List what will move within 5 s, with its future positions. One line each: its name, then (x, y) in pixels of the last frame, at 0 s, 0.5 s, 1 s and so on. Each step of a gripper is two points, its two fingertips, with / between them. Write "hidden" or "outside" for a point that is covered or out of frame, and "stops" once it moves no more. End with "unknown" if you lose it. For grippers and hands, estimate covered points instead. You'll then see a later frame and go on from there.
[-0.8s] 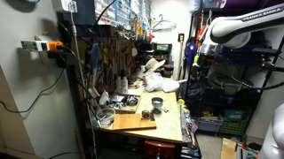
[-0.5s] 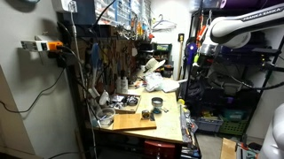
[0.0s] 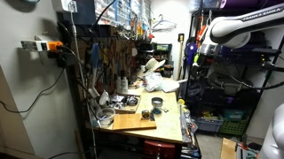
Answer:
dark round tin: (157, 102) (157, 102) (157, 102) (157, 102) (157, 102) (157, 102) (157, 102) (157, 102) (149, 96) (141, 101) (137, 103)
gripper: (199, 83)/(192, 84) (188, 89)/(180, 91) (180, 96)/(171, 98) (175, 96)/(164, 97) (171, 97)/(160, 97) (169, 99)/(158, 99) (165, 100)/(160, 100) (163, 100)/(162, 100) (156, 94)/(156, 94) (144, 99)/(143, 99) (143, 100)/(143, 100)

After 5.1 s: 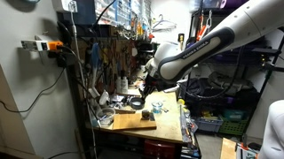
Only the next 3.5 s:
dark round tin: (137, 103) (132, 108) (125, 116) (121, 117) stops
gripper: (143, 100)/(143, 100) (137, 103)/(136, 104) (129, 111)/(129, 111) (125, 113)/(124, 113) (127, 107)/(123, 110) (139, 94)/(132, 100) (161, 85)/(155, 91) (174, 79)/(168, 84)

